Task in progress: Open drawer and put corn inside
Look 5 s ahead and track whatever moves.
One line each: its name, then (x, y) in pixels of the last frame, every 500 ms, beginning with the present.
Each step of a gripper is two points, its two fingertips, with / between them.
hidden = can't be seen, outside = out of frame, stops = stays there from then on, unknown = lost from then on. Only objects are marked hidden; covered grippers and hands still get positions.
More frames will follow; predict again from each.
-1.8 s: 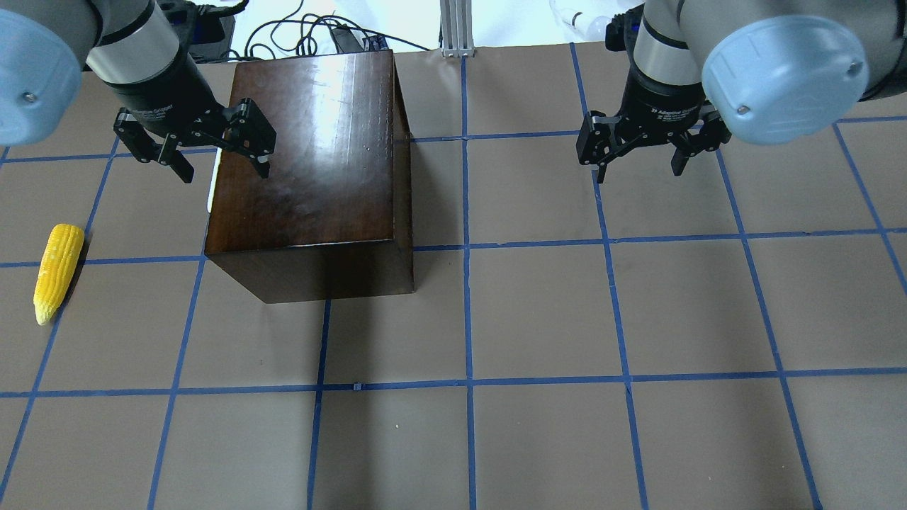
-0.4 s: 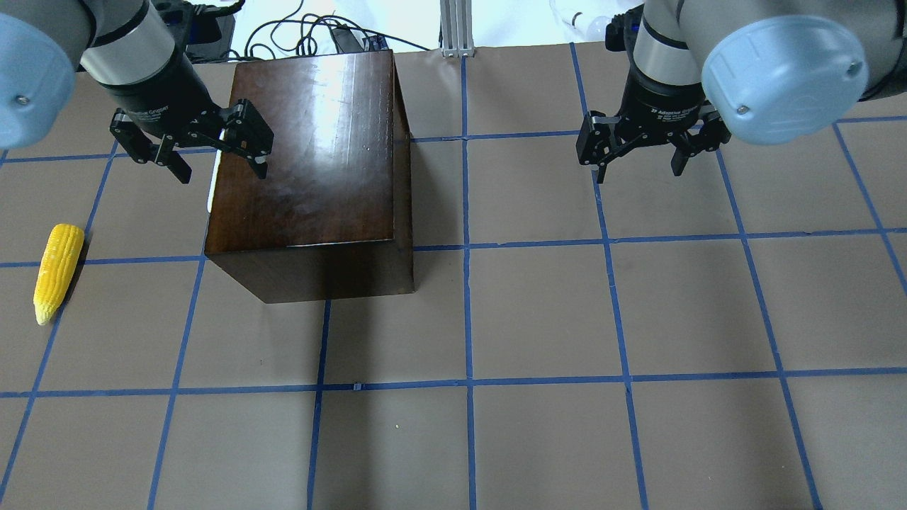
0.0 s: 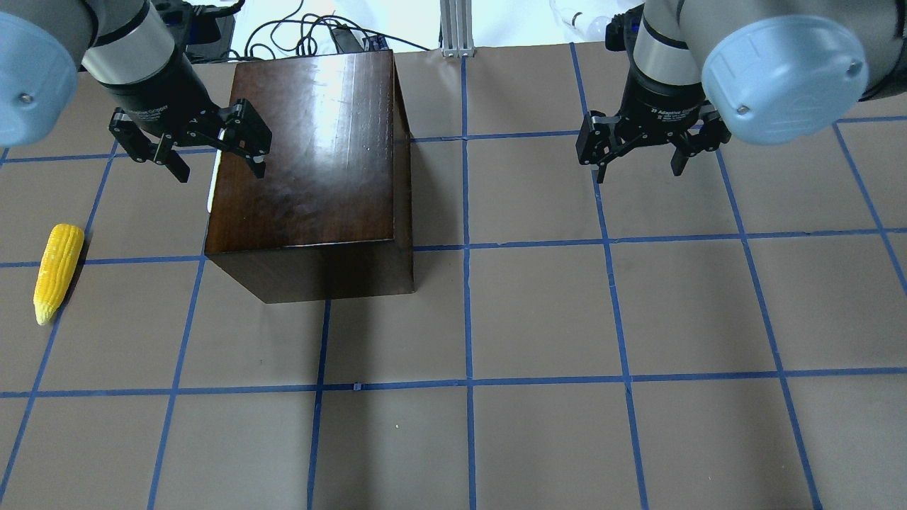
robot's left gripper: (191, 177)/(260, 172) (161, 168)/(231, 162) (74, 152)/(142, 141) (69, 152)/(128, 143) (121, 160)/(168, 148) (160, 166)/(201, 153) (180, 176)/(218, 166) (188, 183)/(224, 173) (194, 187)/(230, 177) stops

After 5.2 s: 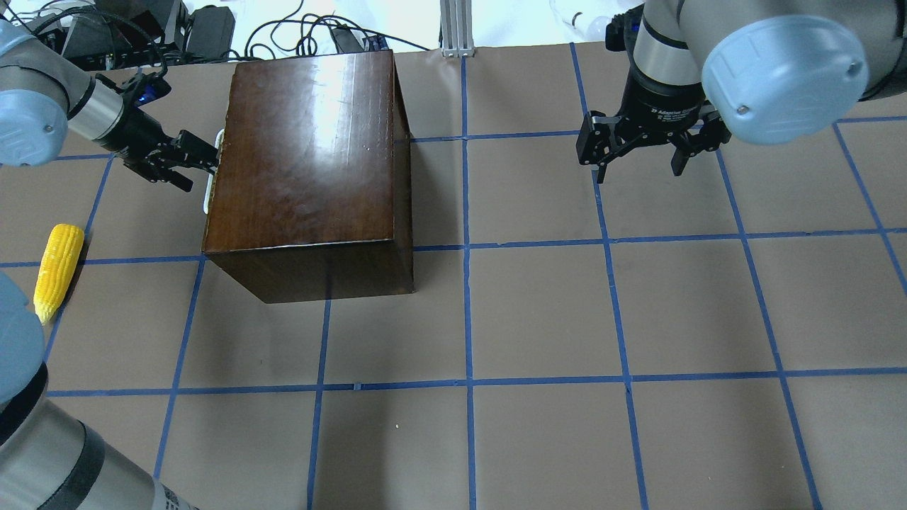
wooden drawer with white handle: (296, 176) (289, 176) (281, 177) (271, 177) (262, 177) (253, 178) (246, 178) (236, 179) (225, 180) (215, 180) (204, 181)
dark brown wooden cabinet: (313, 177) (313, 177) (313, 177) (313, 177) (313, 177) (313, 177) (313, 177) (311, 177) (304, 177) (296, 178) (295, 178)
robot's left gripper: (194, 187)/(228, 177) (184, 183)/(218, 174) (176, 180)/(210, 171) (162, 181)/(195, 173) (154, 180)/(187, 173) (144, 177)/(177, 173) (139, 178)/(172, 175) (128, 178)/(160, 176) (118, 180)/(150, 179) (110, 178)/(142, 178) (96, 181)/(130, 184)

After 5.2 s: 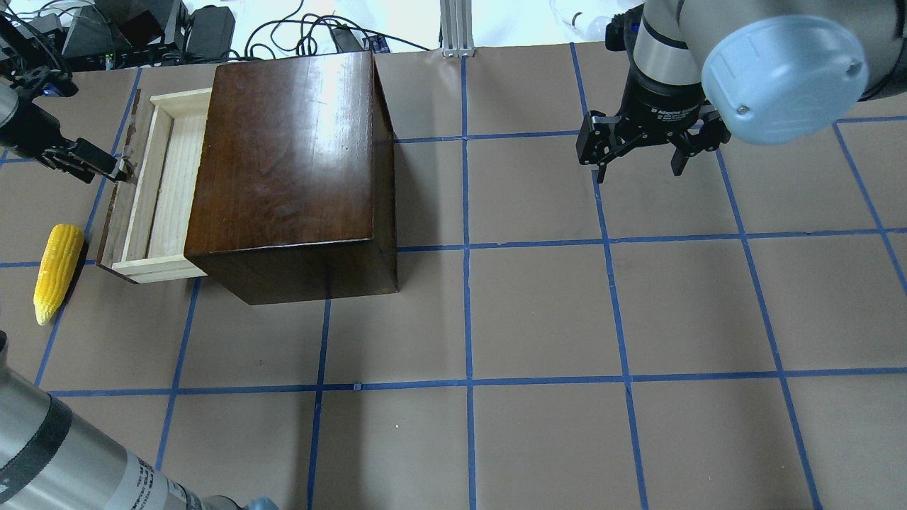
yellow corn cob: (58, 272) (58, 272) (58, 272) (58, 272) (59, 272) (59, 272) (39, 240) (21, 187) (53, 146) (120, 153) (150, 166)
robot's left gripper: (93, 179)/(126, 182) (63, 174)/(99, 178) (8, 205)/(50, 204) (22, 237)/(67, 232) (39, 255)/(82, 251) (58, 258)/(78, 256) (37, 217)/(51, 217) (20, 159)/(35, 159) (54, 127)/(70, 126) (123, 132)/(137, 128) (158, 160)/(171, 156)

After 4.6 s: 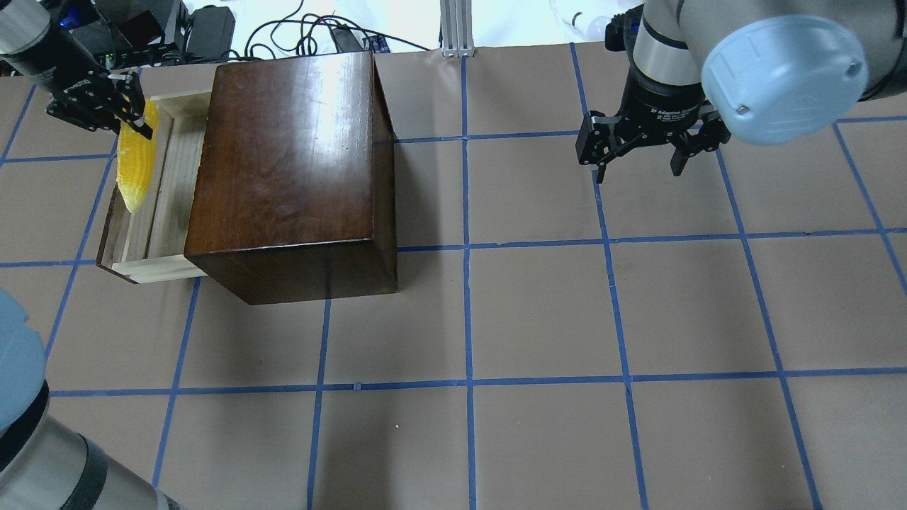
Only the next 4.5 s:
yellow corn cob: (136, 156) (154, 170) (166, 175) (178, 180) (188, 184) stops
robot's left gripper: (136, 140)/(149, 136) (163, 164)/(175, 160) (180, 174)/(193, 170) (158, 169)/(201, 153) (119, 141)/(170, 126) (124, 105)/(187, 97) (178, 110)/(246, 104) (209, 136)/(276, 131) (225, 169)/(292, 165) (223, 175)/(291, 171)

